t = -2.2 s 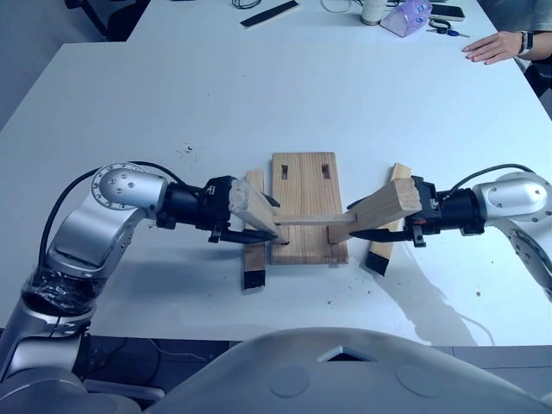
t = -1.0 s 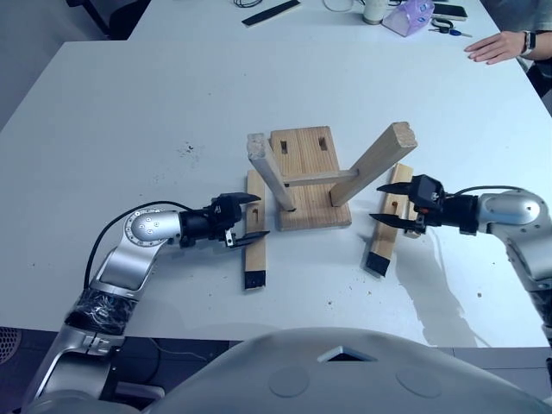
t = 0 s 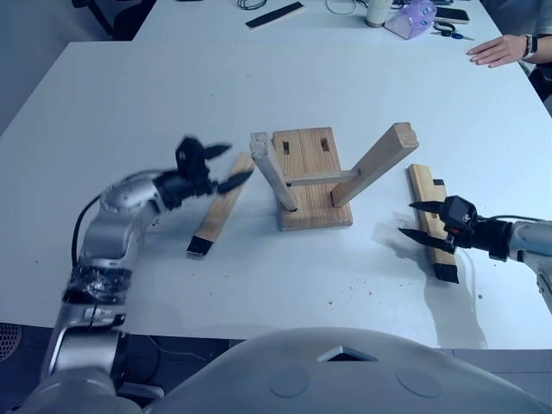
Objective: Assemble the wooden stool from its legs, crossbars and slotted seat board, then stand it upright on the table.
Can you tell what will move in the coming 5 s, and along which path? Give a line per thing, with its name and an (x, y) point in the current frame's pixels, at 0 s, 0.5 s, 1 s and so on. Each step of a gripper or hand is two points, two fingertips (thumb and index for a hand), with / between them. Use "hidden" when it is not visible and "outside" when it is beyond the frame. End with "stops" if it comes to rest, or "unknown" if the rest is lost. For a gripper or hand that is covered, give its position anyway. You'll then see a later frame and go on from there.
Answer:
slotted wooden seat board: (309, 179) (319, 177) (334, 169) (333, 159) (331, 163) (330, 165) (327, 170) (311, 188) (309, 204) (309, 204) (314, 205)
wooden stool leg: (271, 173) (307, 175) (359, 168) (354, 153) (356, 157) (359, 160) (364, 164) (380, 167) (389, 137) (388, 137) (380, 129)
wooden stool leg: (373, 164) (393, 150) (418, 121) (412, 110) (410, 112) (410, 113) (403, 112) (362, 107) (312, 102) (311, 102) (298, 108)
short wooden crossbar: (319, 179) (346, 171) (384, 150) (379, 138) (381, 139) (382, 140) (379, 142) (362, 144) (346, 132) (345, 132) (336, 131)
left gripper: (232, 146)/(254, 171) (293, 163)/(306, 195) (325, 150)/(335, 187) (286, 102)/(294, 136) (292, 119)/(290, 153) (299, 125)/(294, 158) (301, 134)/(295, 166) (302, 168)/(293, 198) (310, 161)/(312, 199) (265, 128)/(271, 167) (279, 169)/(277, 203)
right gripper: (409, 204)/(398, 229) (371, 219)/(365, 247) (368, 216)/(361, 241) (363, 205)/(355, 230) (361, 206)/(354, 231) (361, 208)/(353, 233) (362, 208)/(354, 233) (372, 196)/(359, 219) (386, 164)/(366, 183) (385, 180)/(366, 199) (374, 166)/(356, 184)

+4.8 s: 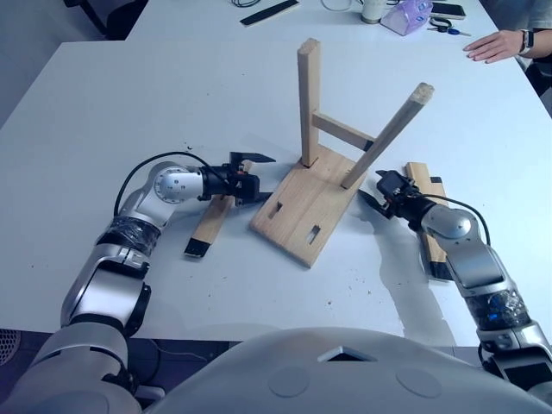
slotted wooden seat board: (309, 204) (322, 207) stops
wooden stool leg: (387, 136) (370, 117) stops
wooden stool leg: (310, 102) (281, 117) stops
short wooden crossbar: (343, 132) (325, 130) stops
short crossbar with black-taped ends: (442, 208) (442, 208) (442, 208) (442, 208) (443, 207) (428, 189) (371, 105) (329, 111) (281, 127) (224, 116) (182, 170)
left gripper: (276, 160)/(274, 194) (283, 181)/(282, 216) (240, 163)/(251, 196) (207, 151)/(227, 182) (211, 154)/(230, 184) (219, 132)/(243, 164) (307, 120)/(323, 158) (347, 112)/(356, 147) (307, 105)/(314, 131) (243, 96)/(249, 114) (198, 160)/(202, 176)
right gripper: (375, 172)/(357, 190) (372, 157)/(354, 176) (426, 187)/(403, 198) (467, 211)/(441, 217) (458, 215)/(437, 220) (443, 201)/(429, 207) (397, 134)/(389, 151) (361, 134)/(356, 157) (357, 147)/(350, 168) (363, 143)/(356, 161) (367, 154)/(356, 170)

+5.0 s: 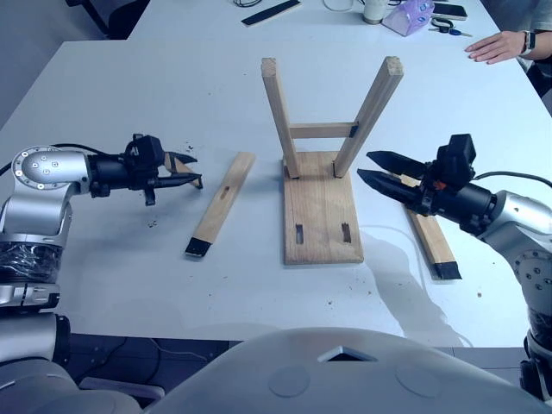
wooden stool leg: (280, 118) (280, 118) (280, 118) (280, 118) (280, 118) (280, 118) (280, 118) (280, 118) (280, 118) (280, 118) (290, 106)
short wooden crossbar: (323, 130) (323, 130) (323, 130) (323, 130) (323, 130) (323, 130) (323, 130) (323, 130) (323, 130) (323, 130) (331, 120)
wooden leg with black-taped end: (221, 204) (231, 208) (231, 208) (229, 209) (226, 208) (229, 206) (235, 206) stops
short crossbar with black-taped ends: (182, 170) (191, 189) (209, 171) (212, 181) (210, 180) (218, 177) (225, 176) (218, 175) stops
left gripper: (198, 160)/(202, 176) (210, 179)/(212, 196) (225, 161)/(228, 177) (229, 173)/(230, 189) (228, 173)/(229, 187) (236, 169)/(238, 182) (242, 184)/(249, 201) (225, 148)/(237, 169) (224, 70)/(241, 96) (235, 31)/(254, 61) (259, 137)/(272, 164)
right gripper: (367, 154)/(356, 170) (363, 160)/(354, 177) (357, 166)/(347, 183) (354, 168)/(344, 184) (353, 172)/(342, 188) (350, 174)/(341, 191) (350, 174)/(341, 191) (351, 175)/(342, 192) (352, 171)/(342, 189) (350, 174)/(341, 191) (348, 175)/(339, 193)
human hand with wristwatch: (486, 40)/(464, 50) (487, 41)/(466, 51) (485, 40)/(463, 50) (483, 7)/(476, 5) (470, 0)/(461, 1) (472, 2)/(461, 3) stops

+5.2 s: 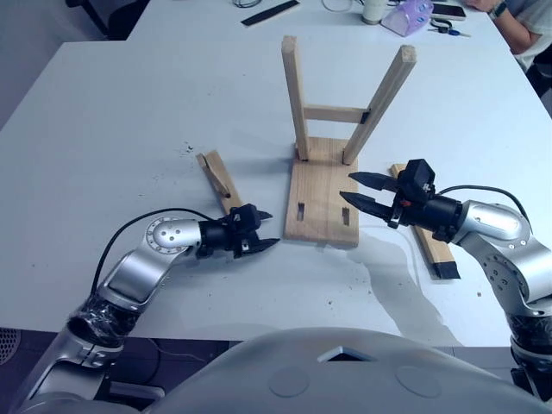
wooden leg with black-taped end: (231, 203) (222, 199) (222, 199) (222, 196) (221, 178) (287, 107) (358, 100) (375, 126) (405, 105) (406, 146) (402, 184)
short crossbar with black-taped ends: (214, 177) (215, 172) (219, 173) (217, 169) (208, 148) (211, 69) (234, 59) (250, 78) (298, 67) (326, 127) (339, 178)
left gripper: (273, 216)/(280, 240) (220, 207)/(227, 232) (196, 176)/(212, 200) (206, 191)/(223, 211) (204, 181)/(220, 193) (236, 135)/(251, 160) (279, 138)/(289, 172) (292, 155)/(300, 189) (269, 149)/(281, 180) (258, 168)/(271, 196) (254, 186)/(267, 214)
right gripper: (348, 175)/(339, 192) (351, 183)/(341, 199) (353, 188)/(342, 204) (352, 191)/(342, 207) (352, 191)/(342, 208) (359, 145)/(354, 176) (351, 107)/(350, 149) (342, 122)/(337, 160) (370, 111)/(363, 139) (383, 148)/(377, 170) (389, 184)/(384, 204)

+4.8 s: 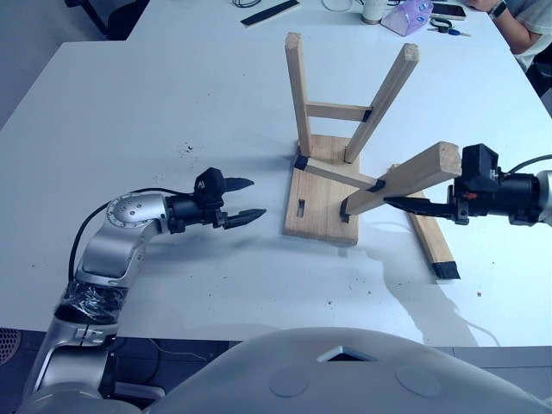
slotted wooden seat board: (323, 189) (322, 192) (332, 204) (328, 200) (323, 196) stops
wooden stool leg: (381, 103) (382, 107) (395, 118) (383, 112) (371, 106) stops
wooden stool leg: (298, 95) (298, 97) (309, 108) (297, 107) (285, 105) stops
short wooden crossbar: (338, 111) (339, 115) (349, 126) (338, 122) (327, 119) stops
wooden leg with black-taped end: (401, 180) (405, 191) (411, 198) (403, 194) (395, 190) stops
wooden leg with black-taped end: (424, 222) (424, 222) (424, 222) (424, 222) (424, 222) (424, 222) (424, 222) (418, 212) (509, 99) (474, 97) (431, 60)
short crossbar with black-taped ends: (339, 174) (340, 184) (346, 199) (339, 198) (333, 198) stops
left gripper: (254, 183)/(267, 210) (254, 191)/(267, 218) (267, 200)/(279, 227) (272, 204)/(285, 232) (277, 208)/(290, 236) (263, 213)/(279, 238) (256, 213)/(271, 239) (238, 189)/(257, 213) (222, 28)/(259, 61) (303, 68)/(334, 104) (323, 85)/(350, 120)
right gripper: (388, 179)/(383, 199) (391, 190)/(385, 211) (399, 197)/(393, 219) (404, 193)/(397, 221) (408, 190)/(400, 222) (445, 206)/(420, 231) (442, 237)/(411, 256) (443, 228)/(423, 239) (547, 59)/(521, 59) (501, 72)/(475, 78) (461, 38)/(436, 39)

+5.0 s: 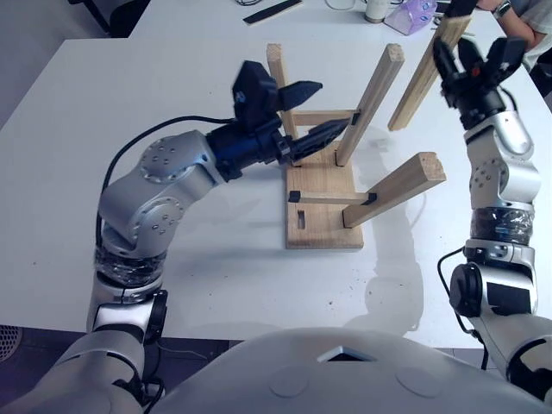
wooden leg with black-taped end: (431, 60) hidden hidden hidden (414, 3) (390, 18) (364, 27) (354, 1) (206, 161) (244, 176) (260, 185)
left gripper: (323, 85)/(350, 120) (321, 53)/(353, 74) (320, 20)/(356, 28) (308, 0)/(347, 0) (281, 0)/(320, 0) (282, 0)/(315, 0) (275, 0)/(302, 0) (203, 0)/(237, 0) (237, 160)/(241, 191) (266, 170)/(272, 198) (277, 177)/(283, 202)
right gripper: (461, 38)/(436, 39) (465, 23)/(436, 24) (468, 9)/(436, 9) (467, 0)/(433, 0) (459, 0)/(426, 0) (448, 28)/(418, 40) (443, 54)/(418, 73) (470, 41)/(444, 39) (484, 66)/(479, 82) (460, 77)/(452, 96) (448, 79)/(441, 99)
human hand with wristwatch: (479, 0)/(468, 0) outside outside outside outside outside (475, 0)/(465, 0) (473, 0)/(462, 0) (471, 0)/(456, 0) stops

